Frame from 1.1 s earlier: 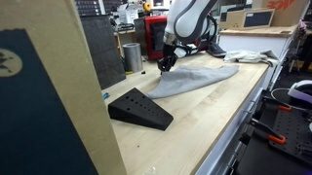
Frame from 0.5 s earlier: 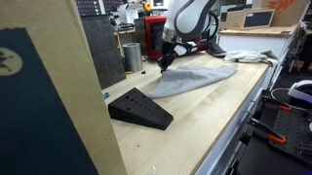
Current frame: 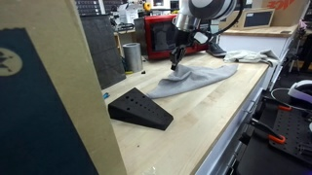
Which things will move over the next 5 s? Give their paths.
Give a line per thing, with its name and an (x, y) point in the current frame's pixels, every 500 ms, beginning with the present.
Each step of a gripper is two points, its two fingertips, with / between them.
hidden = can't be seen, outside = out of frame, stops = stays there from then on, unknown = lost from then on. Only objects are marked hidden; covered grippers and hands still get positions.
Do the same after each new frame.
gray towel: (192, 80) (193, 81) (203, 89) (207, 93) (207, 93) (207, 93) (207, 93) (207, 93) (207, 90) (204, 85) (202, 82)
gripper: (174, 69)/(174, 70) (194, 80)/(194, 80) (236, 88)/(239, 88) (220, 74)/(231, 68) (179, 57)/(178, 59) (179, 54)/(176, 60) (188, 57)/(184, 64) (187, 65)/(182, 71) (185, 65)/(183, 67) (187, 59)/(187, 59) (191, 51)/(189, 54)

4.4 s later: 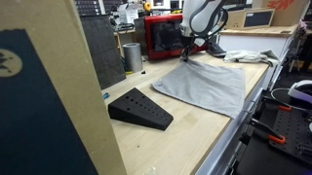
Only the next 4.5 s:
gripper: (186, 61)/(186, 61) (192, 53)/(190, 55) (184, 43)/(178, 49) (174, 52)/(165, 57) (167, 62)/(157, 66) (162, 67)/(151, 72) (166, 56)/(155, 60) (182, 36)/(171, 41) (194, 26)/(184, 31) (198, 23)/(188, 28)

